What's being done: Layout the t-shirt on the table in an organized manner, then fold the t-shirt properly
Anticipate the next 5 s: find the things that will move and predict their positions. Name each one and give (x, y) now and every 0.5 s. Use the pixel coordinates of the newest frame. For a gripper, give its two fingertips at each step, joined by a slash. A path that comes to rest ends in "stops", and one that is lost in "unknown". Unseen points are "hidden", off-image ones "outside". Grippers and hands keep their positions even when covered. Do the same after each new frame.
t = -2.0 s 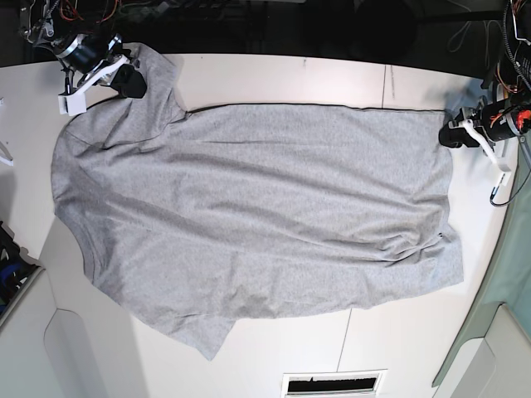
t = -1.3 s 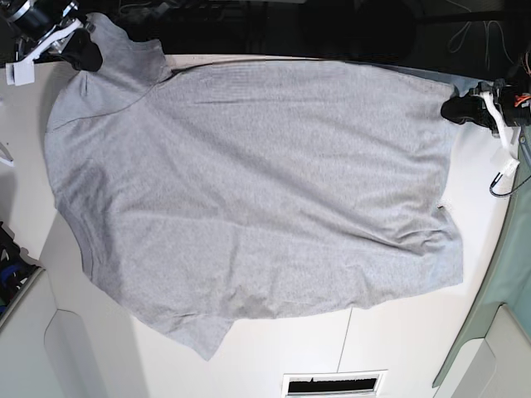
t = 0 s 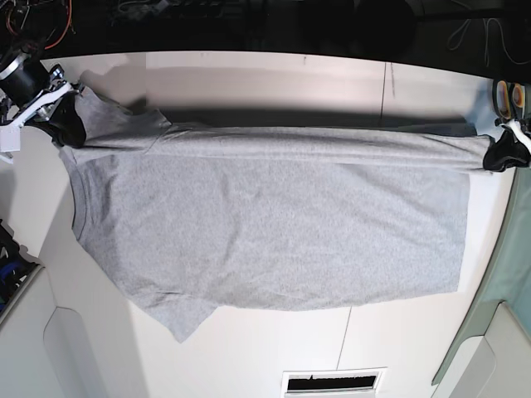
grey t-shirt: (253, 216) (254, 217) (256, 216) (256, 216) (256, 216) (256, 216) (256, 216) (254, 211) (245, 191) (237, 173) (235, 170)
robot's left gripper: (487, 169)/(486, 169) (470, 177)/(469, 177) (476, 163)/(466, 160) (491, 169)/(479, 171) (488, 146)/(472, 147) (482, 149)/(463, 153) (474, 155)/(456, 161) (441, 153)/(439, 153) (426, 123)/(425, 123) (426, 112)/(424, 112) (436, 130)/(426, 127)
robot's right gripper: (81, 147)/(80, 148) (88, 165)/(87, 165) (104, 165)/(89, 162) (52, 149)/(35, 139) (83, 138)/(66, 127) (114, 161)/(98, 149) (116, 161)/(100, 149) (100, 151)/(99, 150) (77, 139)/(76, 138) (60, 103)/(59, 102) (52, 116)/(41, 109)

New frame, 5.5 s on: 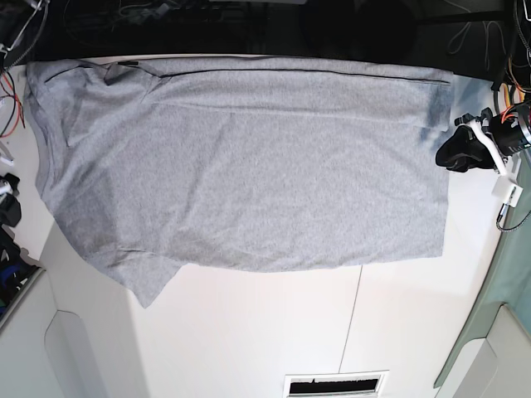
grey t-shirt: (233, 167) (233, 167) (233, 167) (235, 167) (232, 155) (229, 143) (227, 137) (227, 137) stops
robot's left gripper: (446, 165)/(434, 159) (448, 194)/(431, 190) (447, 225)/(430, 230) (424, 224)/(422, 224) (425, 223)/(424, 223) (445, 205)/(443, 205) (436, 190)/(434, 190) (435, 184)/(434, 184) (435, 184)/(434, 184) (435, 185)/(433, 185) (434, 180)/(433, 180)
robot's right gripper: (20, 224)/(6, 217) (26, 225)/(12, 216) (60, 217)/(48, 209) (90, 223)/(80, 220) (70, 228)/(68, 228) (41, 194)/(39, 194) (47, 188)/(29, 185) (69, 254)/(49, 248) (107, 232)/(87, 228) (108, 227)/(107, 227) (88, 204)/(86, 204)

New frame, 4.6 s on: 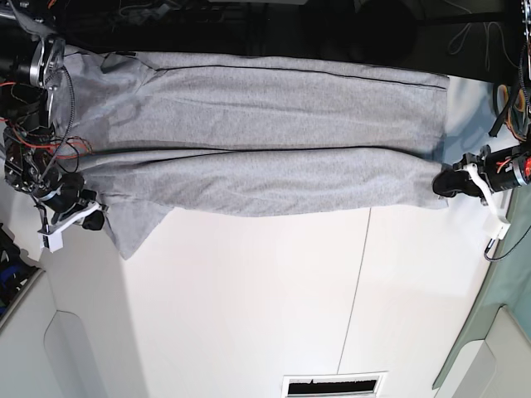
grey t-shirt: (227, 137) (227, 132) (230, 115) (224, 105) (224, 106) (224, 106) (224, 106) (223, 106) (233, 118) (242, 129) (221, 123)
robot's left gripper: (434, 187)/(433, 187) (437, 178)/(435, 178) (456, 159)/(456, 159) (452, 114)/(442, 108) (474, 137)/(462, 133) (461, 119)/(444, 117) (436, 109)/(420, 108) (413, 111)/(411, 110) (432, 167)/(430, 166) (414, 184)/(412, 183) (328, 167)/(321, 161)
robot's right gripper: (104, 224)/(102, 224) (78, 197)/(76, 197) (66, 156)/(64, 157) (85, 113)/(83, 113) (52, 140)/(43, 140) (99, 118)/(99, 118) (106, 110)/(106, 110) (106, 110)/(106, 110) (87, 152)/(87, 152) (82, 152)/(82, 152) (58, 147)/(58, 147)

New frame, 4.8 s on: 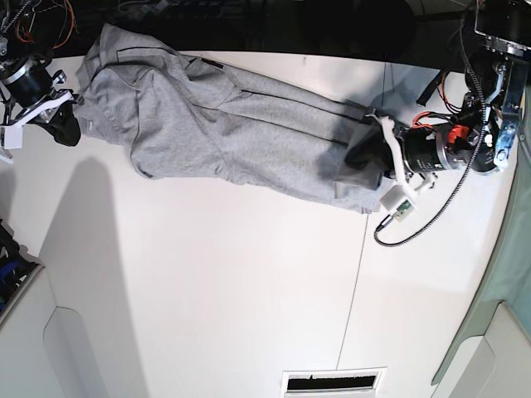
grey t-shirt: (226, 124) (213, 121) (217, 123) (221, 124) (193, 126) (163, 131) (193, 136) (232, 135) (250, 133) (247, 136) (248, 147)
robot's left gripper: (350, 165)/(348, 163) (285, 163)/(273, 151) (243, 143)/(224, 120) (267, 165)/(246, 146) (349, 196)/(327, 183) (352, 146)/(331, 133) (357, 143)/(336, 130) (357, 143)/(336, 130) (363, 143)/(356, 139) (259, 103)/(258, 102) (276, 125)/(275, 124)
robot's right gripper: (79, 149)/(78, 149) (49, 126)/(38, 123) (100, 101)/(80, 95) (138, 111)/(119, 105) (113, 118)/(111, 118) (45, 154)/(43, 154) (151, 163)/(148, 163) (304, 148)/(280, 160) (344, 179)/(317, 196) (238, 265)/(238, 265) (237, 221)/(237, 221)

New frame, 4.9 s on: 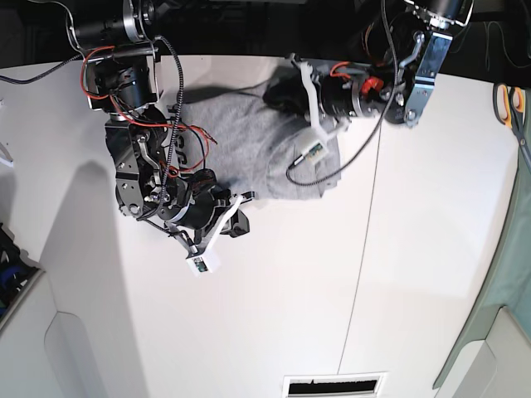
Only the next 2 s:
grey t-shirt: (249, 146) (246, 153) (243, 158) stops
robot's left gripper: (271, 101)/(270, 100) (285, 189)/(284, 189) (304, 223)/(303, 223) (266, 126)/(266, 126) (252, 142)/(251, 141)
robot's right gripper: (247, 230)/(247, 230) (233, 169)/(233, 169) (206, 207)/(206, 207) (244, 168)/(244, 168) (247, 191)/(247, 192)

